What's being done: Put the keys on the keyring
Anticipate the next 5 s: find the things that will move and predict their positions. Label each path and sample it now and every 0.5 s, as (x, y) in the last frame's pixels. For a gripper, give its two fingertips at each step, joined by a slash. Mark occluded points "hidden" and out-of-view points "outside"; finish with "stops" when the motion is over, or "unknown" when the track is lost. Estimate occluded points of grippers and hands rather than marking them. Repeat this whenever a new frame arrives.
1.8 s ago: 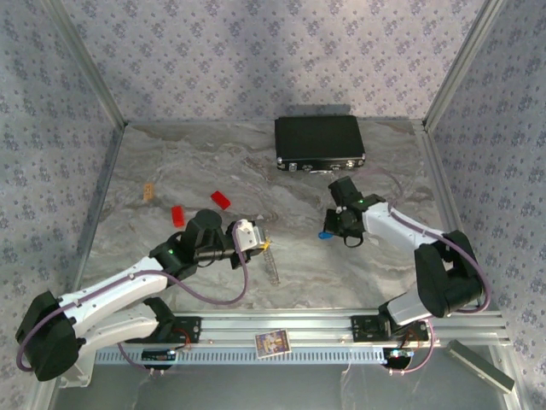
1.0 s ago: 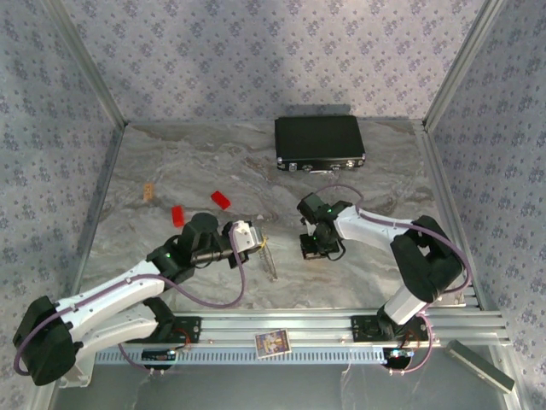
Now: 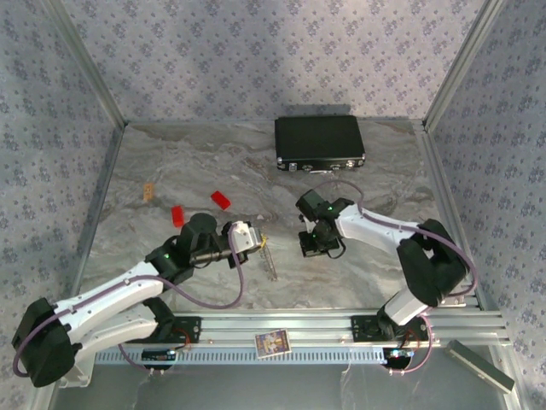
robot's left gripper: (264, 239)/(264, 239) (266, 238)/(266, 238) (268, 234)/(268, 234) (270, 235)/(270, 235) (271, 237)/(271, 237) (271, 238)/(271, 238) (271, 237)/(271, 237) (273, 234)/(273, 234) (272, 238)/(272, 238) (274, 239)/(274, 239) (276, 236)/(276, 236)
robot's right gripper: (309, 253)/(309, 253) (303, 224)/(303, 224) (282, 236)/(282, 236) (278, 234)/(278, 233) (277, 235)/(277, 234) (276, 237)/(276, 236) (275, 238)/(275, 237) (284, 245)/(287, 233) (283, 246)/(286, 237) (278, 251)/(281, 241) (278, 245)/(278, 245)

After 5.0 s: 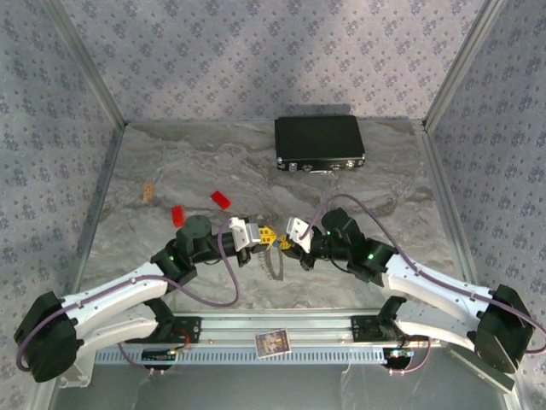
large metal keyring with yellow sleeve: (272, 257) (278, 256) (276, 256) (278, 256) (276, 259) (275, 261) (276, 262) (277, 262) (277, 258) (281, 266) (275, 264)
blue-headed key: (279, 240) (280, 245) (277, 243) (277, 243) (279, 246) (279, 249) (280, 251) stops
robot's left gripper: (276, 236)/(276, 236) (274, 237)/(274, 237) (273, 237)/(273, 237) (274, 237)/(274, 237) (275, 239)/(275, 240) (277, 242)/(277, 243) (277, 243)/(277, 243) (281, 239)/(282, 248) (280, 247)/(281, 251) stops
robot's right gripper: (278, 245)/(278, 245) (287, 245)/(291, 234) (293, 246)/(296, 236) (291, 244)/(294, 234) (284, 243)/(287, 233) (281, 246)/(282, 238) (279, 244)/(279, 244) (282, 244)/(282, 244) (284, 248)/(284, 248) (282, 251)/(282, 249) (285, 252)/(286, 244)

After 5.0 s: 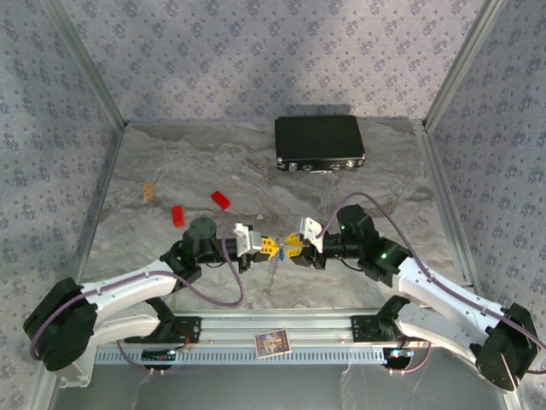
large metal keyring with yellow sleeve: (275, 264) (284, 258) (283, 257) (284, 258) (284, 264) (280, 267) (275, 262) (275, 261) (281, 260) stops
robot's right gripper: (285, 252)/(286, 244) (284, 252)/(286, 240) (288, 259)/(292, 248) (286, 254)/(289, 245) (286, 252)/(286, 251) (286, 255)/(286, 255) (285, 257)/(285, 257) (282, 257)/(282, 257) (290, 257)/(293, 248) (289, 248)/(291, 243) (287, 247)/(287, 247)

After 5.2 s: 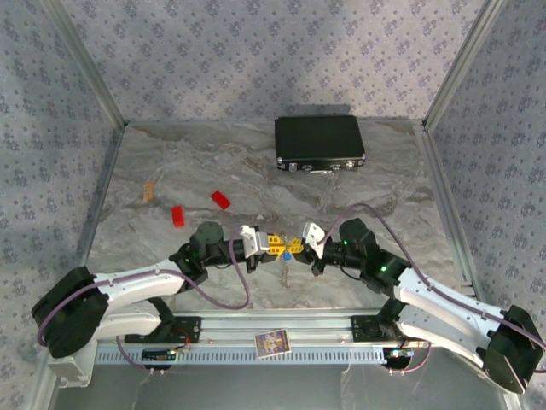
robot's left gripper: (284, 244)/(285, 247) (275, 242)/(278, 253) (277, 253)/(277, 253) (277, 252)/(277, 252) (279, 249)/(279, 249) (278, 252)/(278, 252) stops
robot's right gripper: (287, 248)/(288, 248) (287, 247)/(287, 247) (280, 252)/(280, 252) (286, 258)/(288, 247) (283, 259)/(285, 250) (281, 258)/(281, 257) (287, 255)/(289, 247) (281, 256)/(281, 251) stops

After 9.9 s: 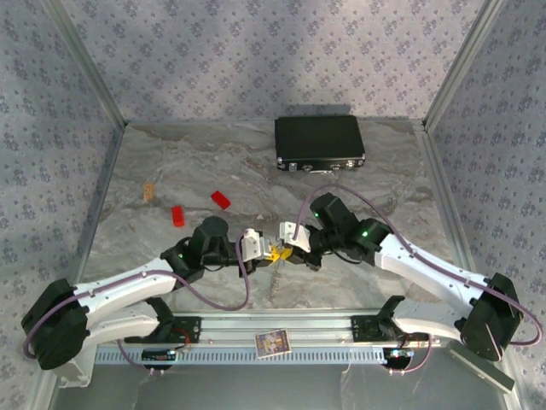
robot's left gripper: (279, 255)/(279, 255) (278, 255)/(278, 255) (277, 255)/(278, 255) (277, 255)/(277, 255) (277, 254)/(277, 254) (278, 251)/(278, 251) (275, 243)/(277, 253) (274, 250)/(275, 256) (275, 254)/(275, 255) (276, 251)/(276, 251) (278, 249)/(278, 249)
robot's right gripper: (282, 256)/(282, 256) (287, 262)/(288, 252) (285, 255)/(285, 255) (283, 258)/(283, 256) (283, 259)/(284, 251) (279, 253)/(279, 253) (282, 252)/(282, 252) (279, 253)/(279, 253) (282, 259)/(283, 250) stops

